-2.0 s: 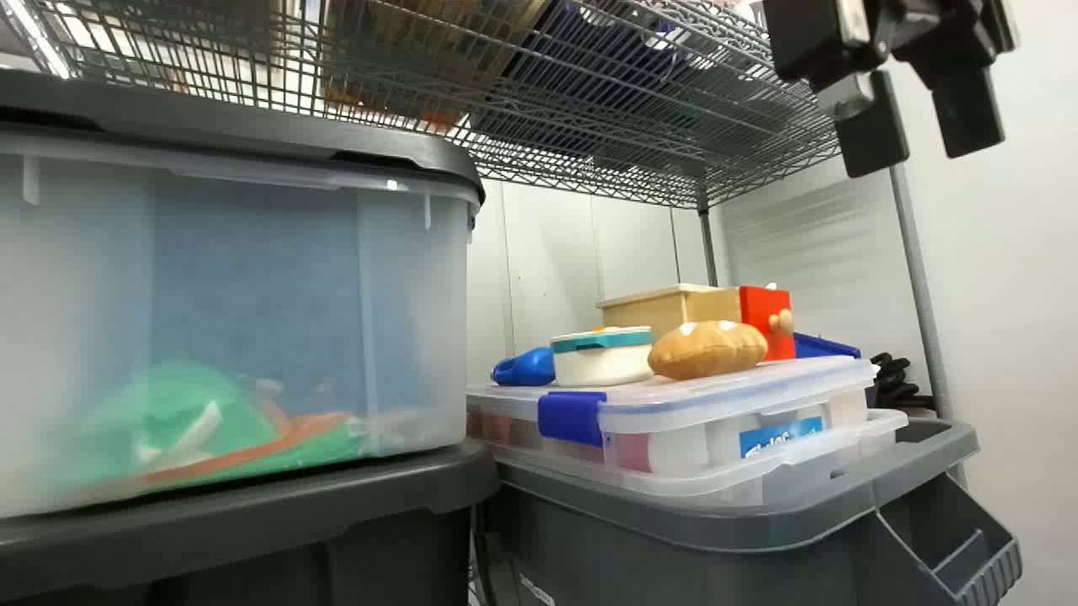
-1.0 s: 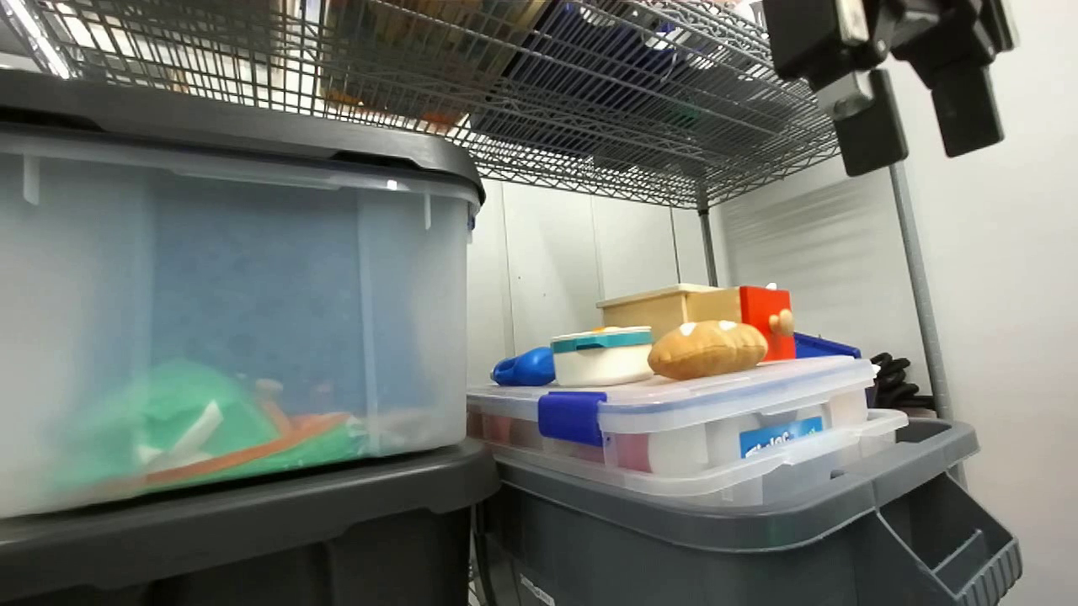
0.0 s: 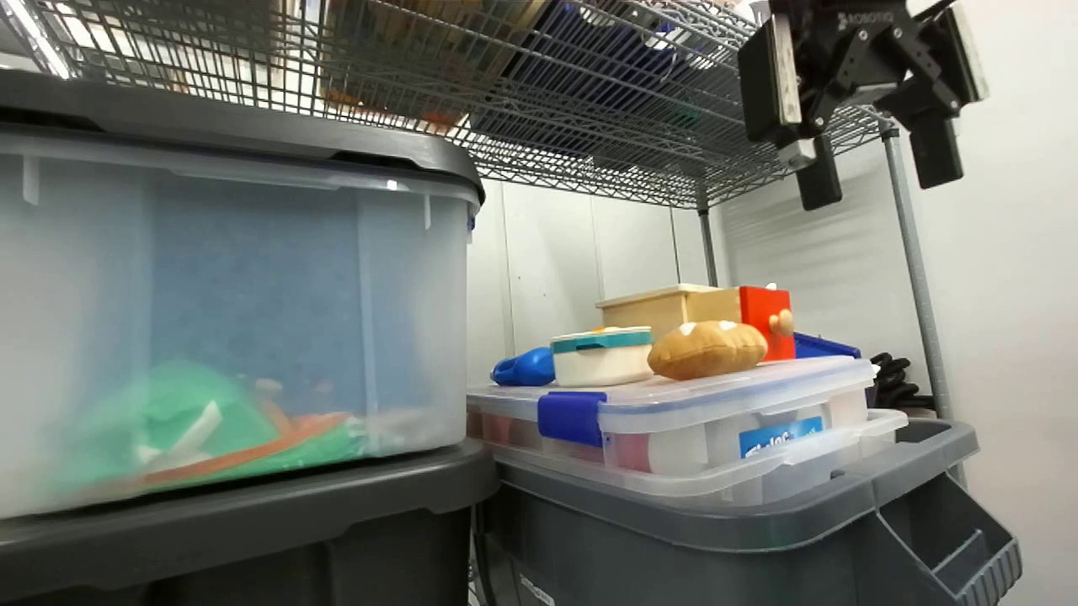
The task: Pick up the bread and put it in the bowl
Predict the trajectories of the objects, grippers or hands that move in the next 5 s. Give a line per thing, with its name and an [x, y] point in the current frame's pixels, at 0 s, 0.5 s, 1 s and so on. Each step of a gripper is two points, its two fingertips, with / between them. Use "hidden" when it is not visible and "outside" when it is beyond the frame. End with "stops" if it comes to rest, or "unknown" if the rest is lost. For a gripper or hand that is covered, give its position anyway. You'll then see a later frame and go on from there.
plush bread loaf: [707, 350] [707, 350] [707, 350] [707, 350] [707, 350] [707, 351] [706, 353] [699, 351] [692, 347] [678, 334] [662, 304]
gripper: [938, 184]/[829, 205] [832, 241]/[744, 256] [765, 260]/[688, 270] [738, 267]/[669, 274] [726, 290]/[661, 298] [726, 315]/[664, 326] [724, 334]/[663, 346] [699, 334]/[666, 340] [680, 337]/[673, 338] [667, 321]/[662, 322] [651, 285]/[645, 286]

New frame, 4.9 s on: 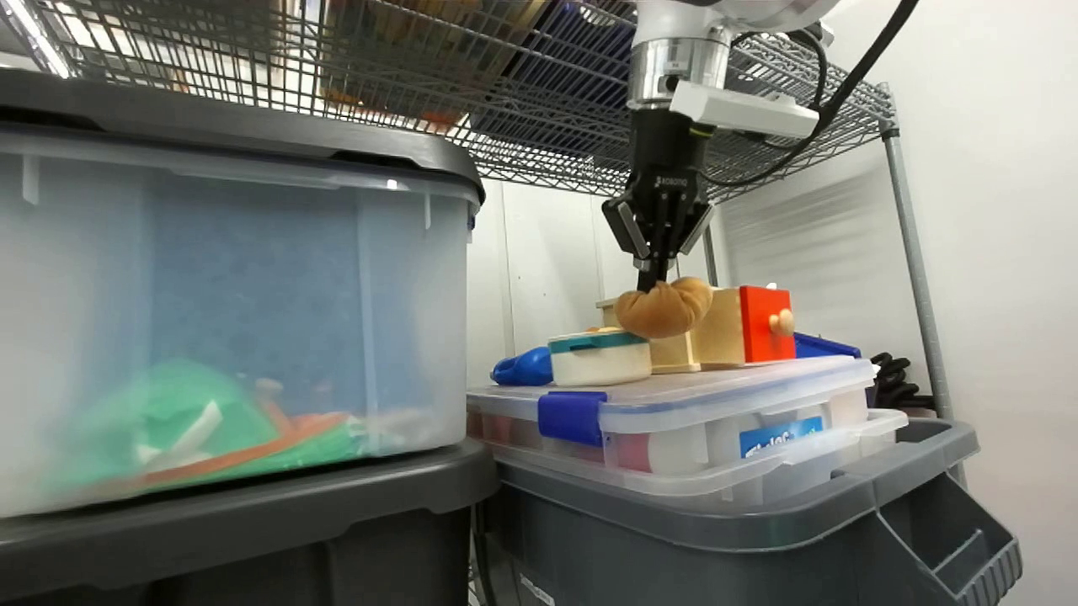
plush bread loaf: [664, 308] [655, 284] [650, 305] [630, 292] [611, 284] [593, 307] [583, 315] stops
gripper: [654, 292]/[648, 292] [647, 266]/[641, 266] [642, 289]/[636, 290] [624, 283]/[618, 285] [606, 268]/[599, 269] [585, 290]/[580, 291] [584, 281]/[559, 285] [591, 252]/[536, 259] [601, 226]/[544, 232] [612, 229]/[554, 235] [635, 220]/[572, 227]

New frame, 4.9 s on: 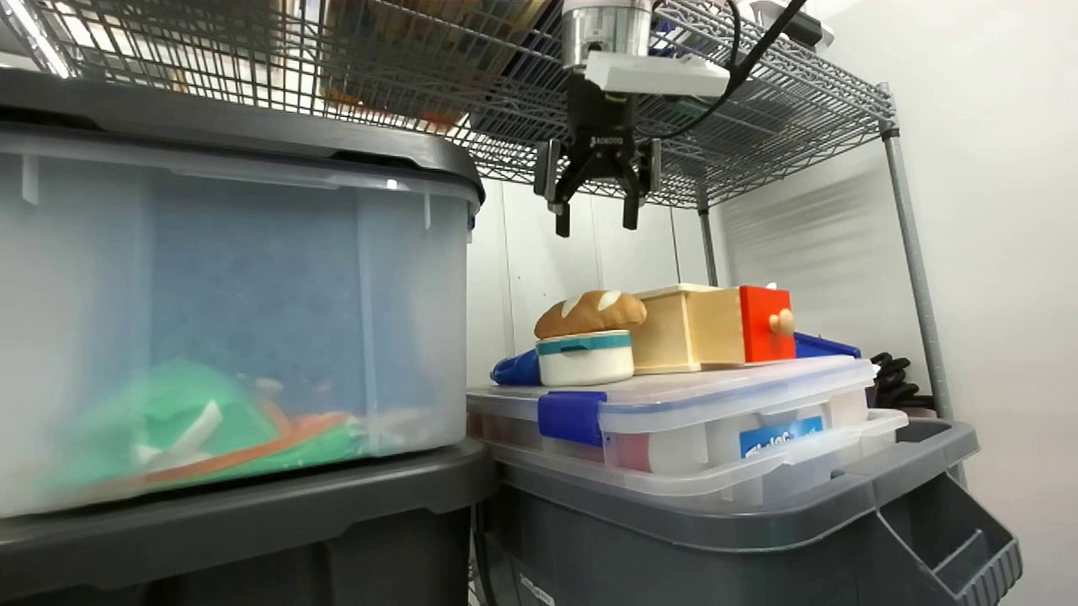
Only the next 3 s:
gripper: [627, 227]/[566, 234] [657, 190]/[589, 197] [720, 150]/[641, 159] [783, 164]/[694, 183] [808, 203]/[713, 210] [807, 216]/[720, 212] [817, 221]/[737, 216]

